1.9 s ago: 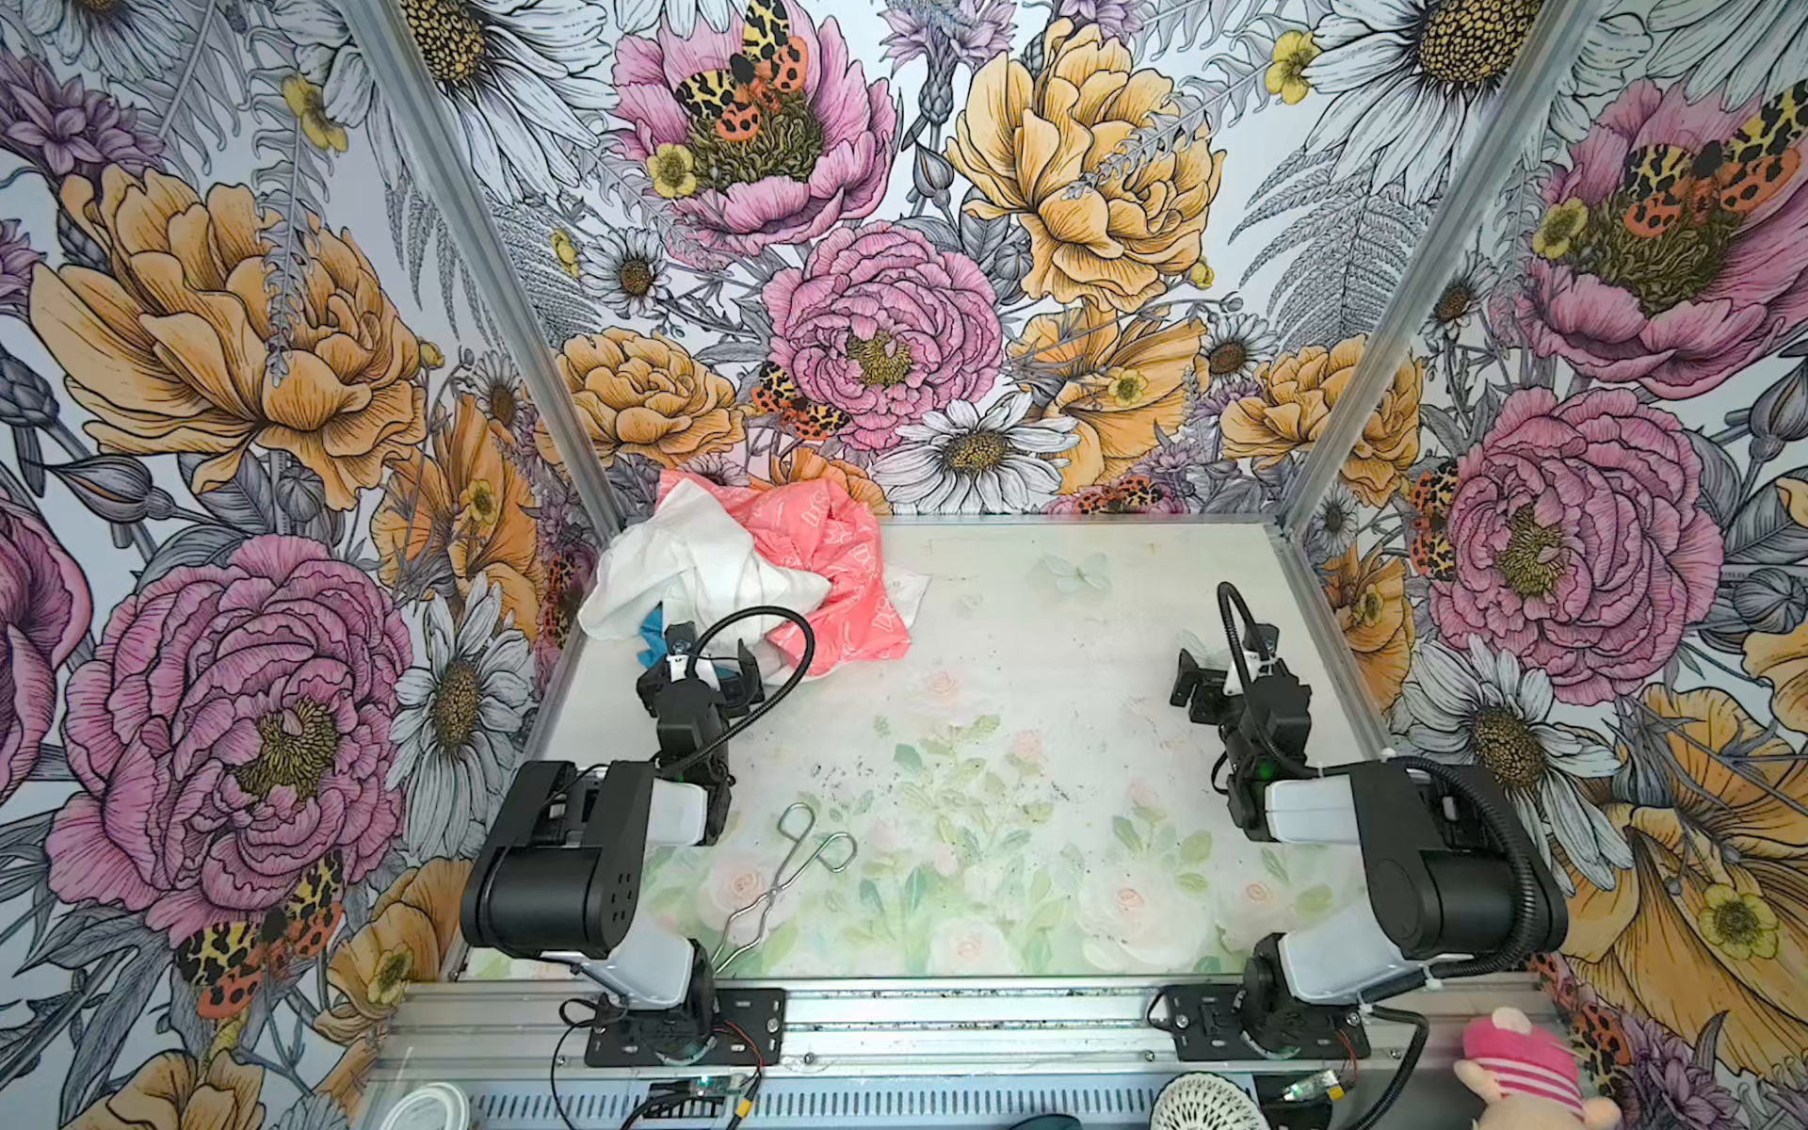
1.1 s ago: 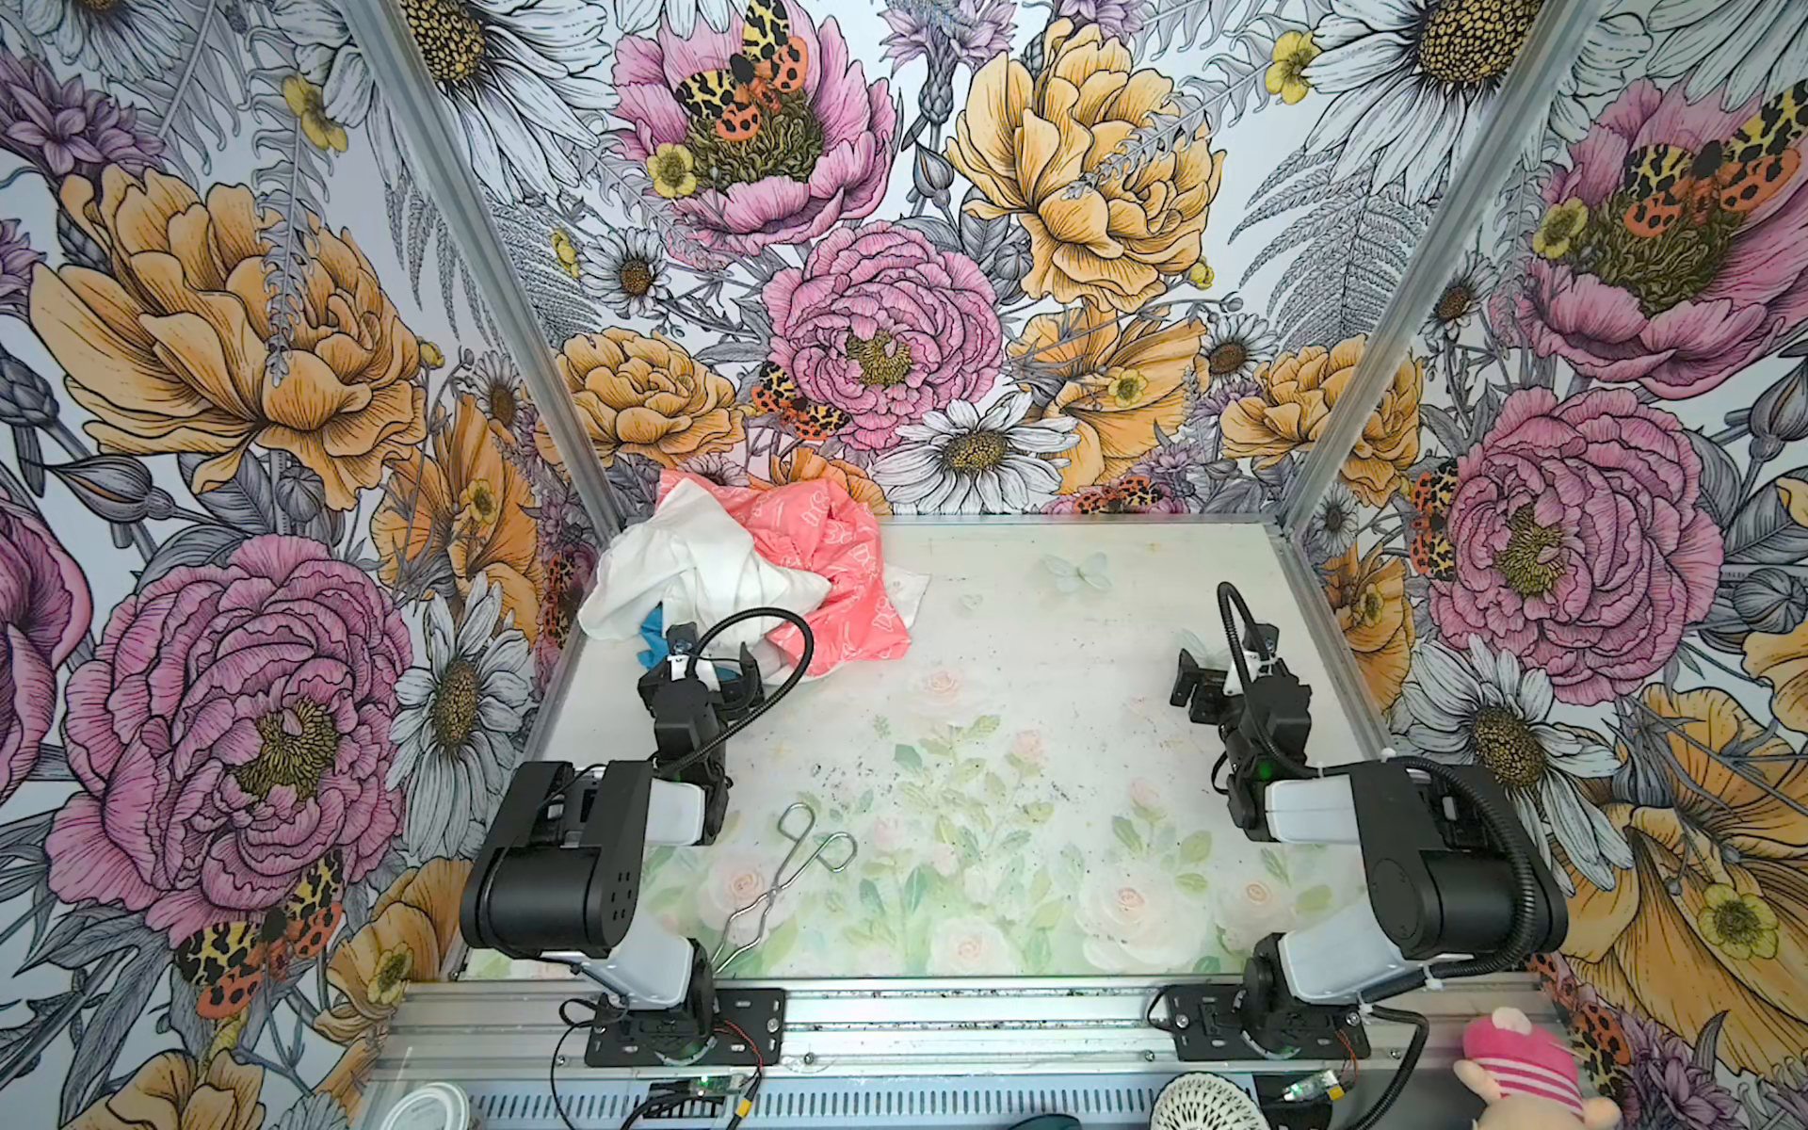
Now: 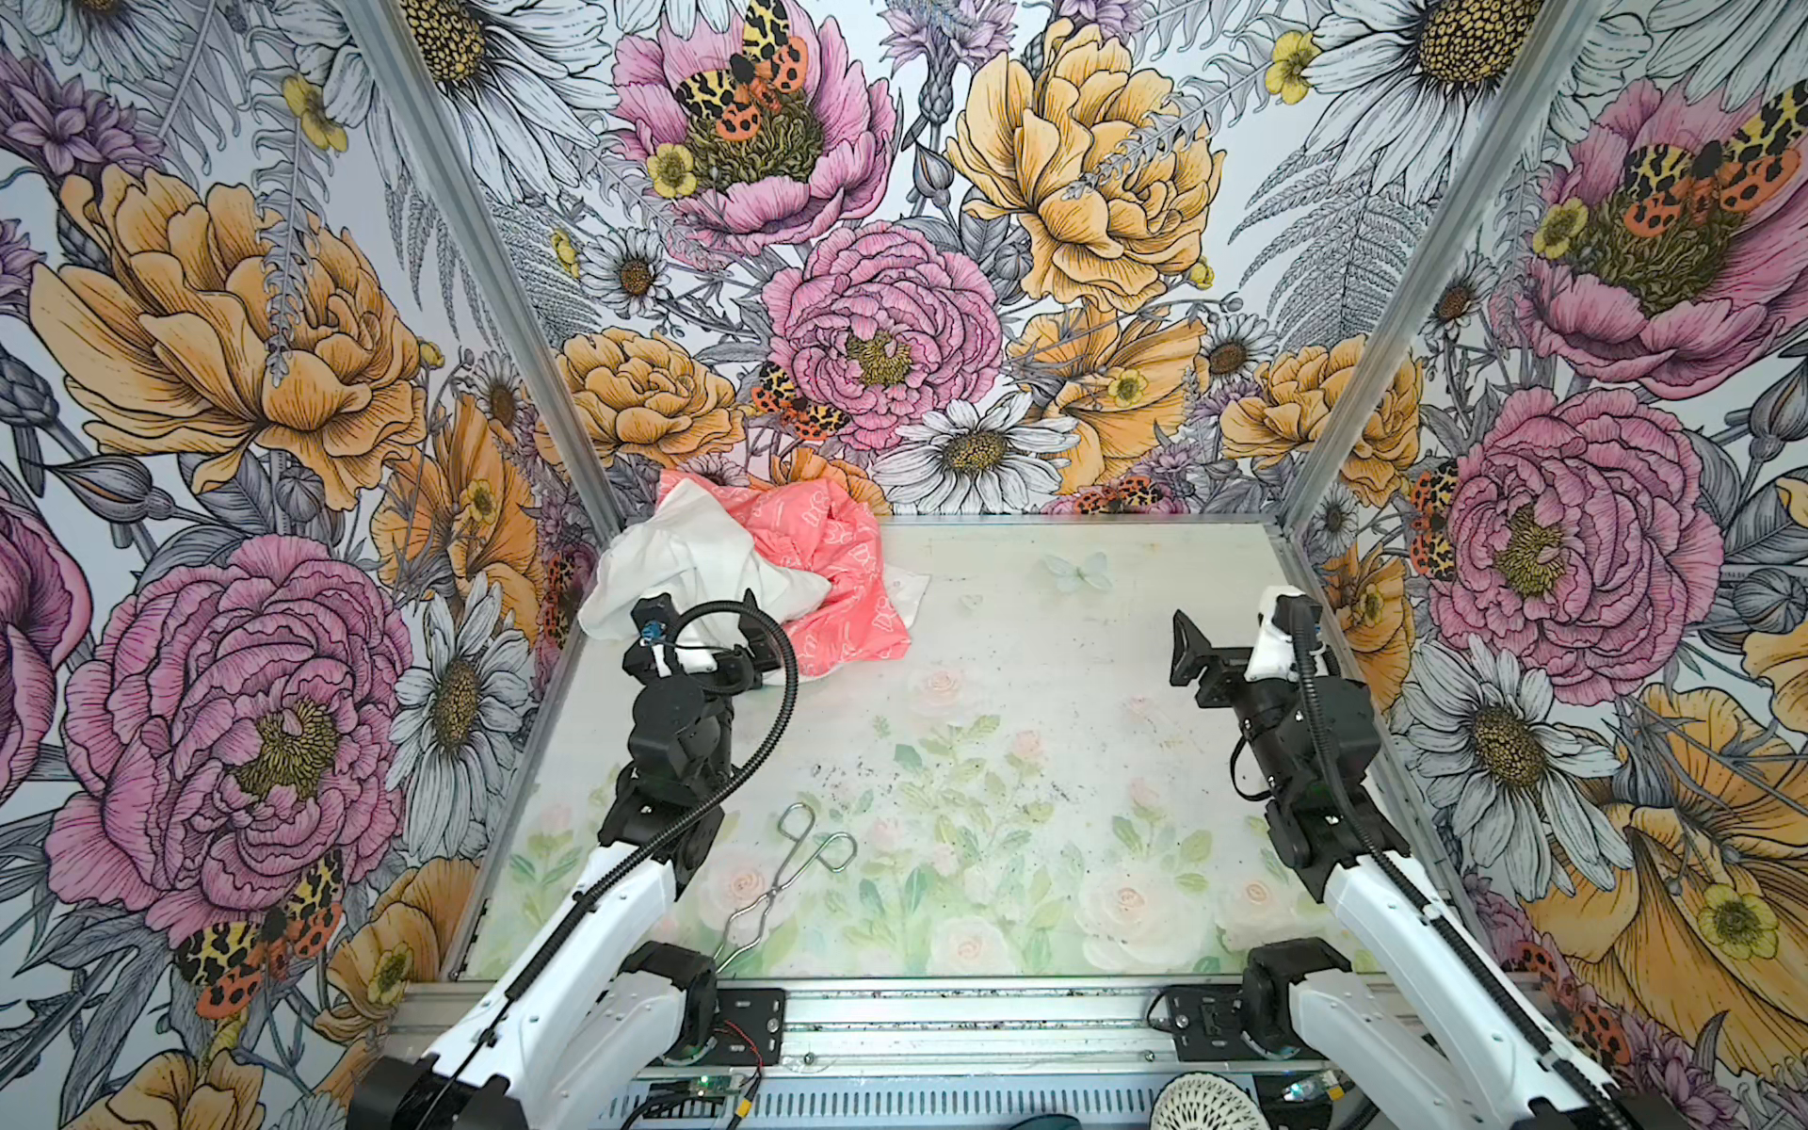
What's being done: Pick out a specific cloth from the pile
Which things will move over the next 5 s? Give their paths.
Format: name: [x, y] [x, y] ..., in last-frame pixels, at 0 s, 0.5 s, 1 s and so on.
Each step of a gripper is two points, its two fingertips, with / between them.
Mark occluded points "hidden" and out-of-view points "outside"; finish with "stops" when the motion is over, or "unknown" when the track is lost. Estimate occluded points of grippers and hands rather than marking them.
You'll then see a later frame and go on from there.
robot's left gripper: [669, 614]/[750, 594] [628, 669]/[682, 625] [672, 726]/[694, 675] [680, 709]/[694, 667] [687, 700]/[695, 666] [695, 694]/[702, 665] [704, 692]/[706, 680] [698, 667]/[699, 666] [682, 647]/[682, 645] [663, 630]/[663, 629] [639, 599]/[640, 597]
robot's right gripper: [1177, 614]/[1258, 614] [1124, 634]/[1191, 622] [1112, 647]/[1174, 633] [1115, 648]/[1178, 631] stops

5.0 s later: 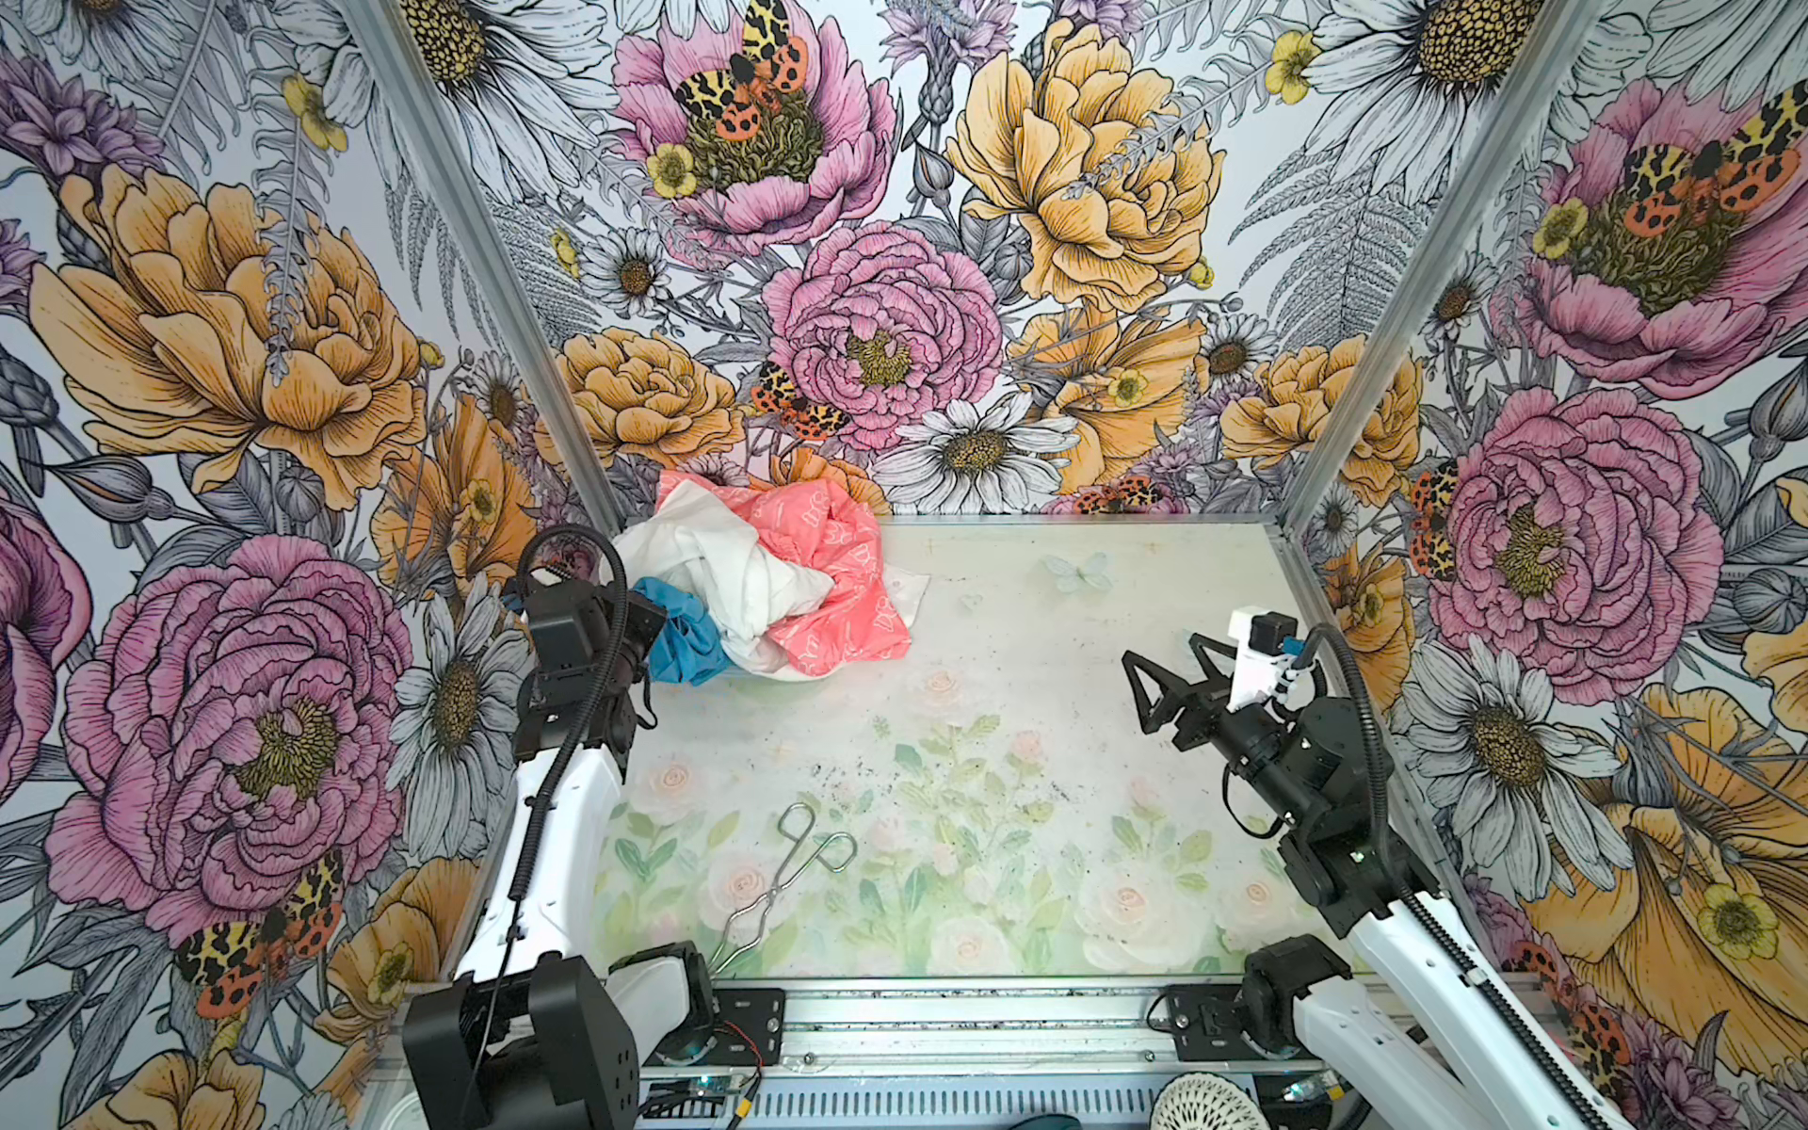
blue cloth: [678, 630] [675, 633] [667, 637] [661, 637] [665, 630] [680, 618] [727, 601] [801, 575] [912, 558] [998, 548] [1100, 588]
white cloth: [715, 571] [718, 573] [720, 582] [720, 589] [715, 594] [705, 598] [694, 601] stops
robot's left gripper: [638, 597]/[640, 595] [634, 578]/[635, 577] [610, 558]/[612, 557] [602, 533]/[604, 532] [617, 503]/[619, 501] [646, 476]/[649, 474] [722, 451]/[724, 449] [806, 426]/[809, 425] [913, 406]/[915, 405] [1035, 397]/[1037, 396] [1143, 452]/[1146, 452]
robot's right gripper: [1126, 655]/[1190, 639] [1121, 656]/[1184, 641] [1121, 655]/[1183, 641] [1119, 656]/[1181, 641] [1119, 656]/[1181, 642] [1118, 656]/[1180, 642] [1118, 656]/[1180, 642] [1119, 656]/[1181, 642] [1126, 656]/[1188, 641] [1148, 657]/[1217, 646] [1209, 654]/[1290, 662]

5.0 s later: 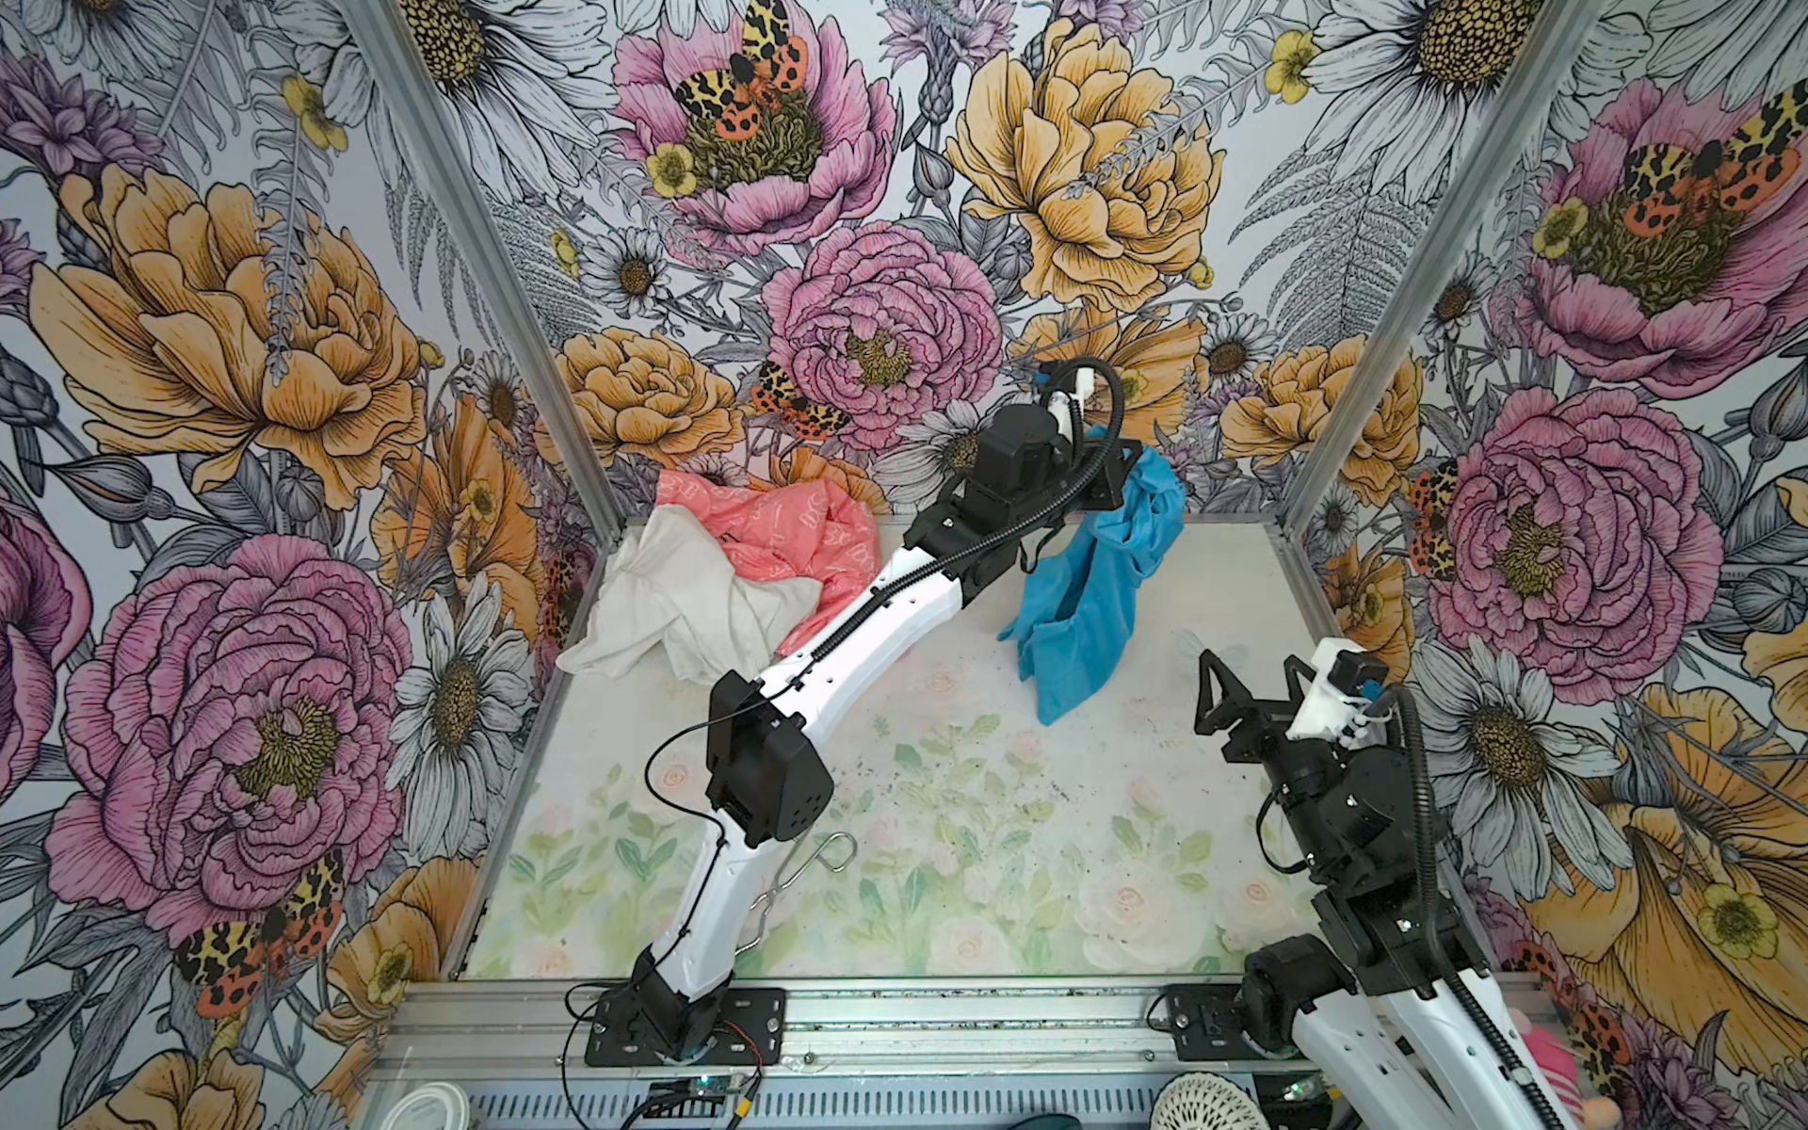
blue cloth: [1099, 585] [1113, 633] [1113, 653] [1113, 653] [1113, 653] [1113, 653] [1113, 653] [1109, 653] [1107, 653] [1119, 652] [1147, 642]
robot's left gripper: [1139, 446]/[1141, 445] [1154, 555]/[1156, 555] [1125, 657]/[1126, 657] [1117, 640]/[1149, 641] [1099, 581]/[1155, 586] [966, 572]/[1043, 590] [884, 677]/[956, 714] [869, 671]/[940, 719] stops
robot's right gripper: [1204, 654]/[1284, 660] [1233, 662]/[1318, 679] [1233, 668]/[1320, 685] [1228, 669]/[1315, 685] [1224, 665]/[1310, 681] [1154, 636]/[1234, 639] [1092, 621]/[1162, 616] [1051, 645]/[1109, 634] [1049, 667]/[1095, 654] [1096, 654]/[1102, 653] [1179, 593]/[1184, 593]

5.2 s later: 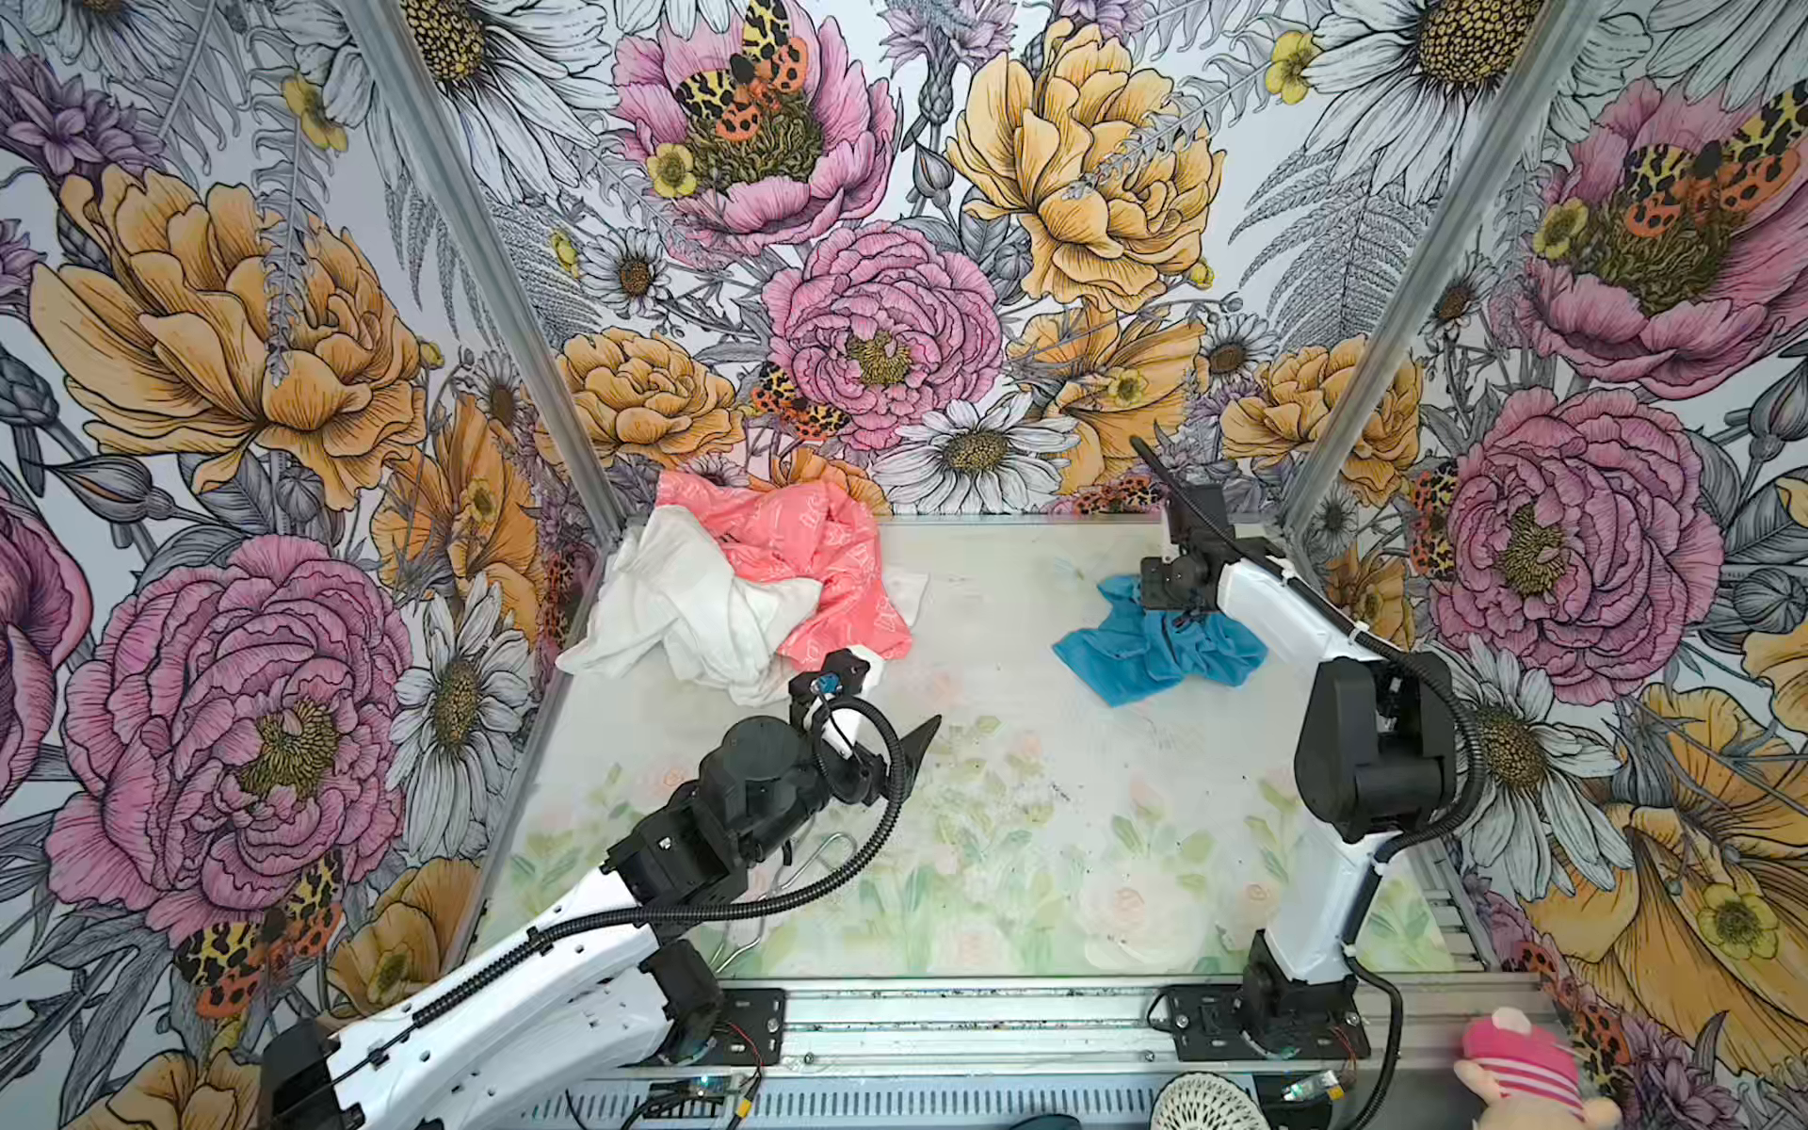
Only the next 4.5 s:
robot's left gripper: [866, 670]/[937, 719] [854, 665]/[929, 712] [844, 662]/[921, 705] [816, 655]/[898, 689] [709, 662]/[794, 652] [657, 689]/[738, 667] [651, 686]/[727, 666] [657, 684]/[731, 668] [661, 657]/[733, 641] [664, 661]/[736, 647]
robot's right gripper: [1165, 587]/[1170, 587] [1129, 642]/[1139, 641] [1136, 640]/[1151, 639] [1122, 624]/[1151, 622] [1135, 532]/[1197, 528] [1163, 605]/[1241, 602] [1170, 683]/[1247, 685] [1168, 669]/[1241, 670] [1173, 651]/[1246, 655] [1173, 652]/[1246, 656]

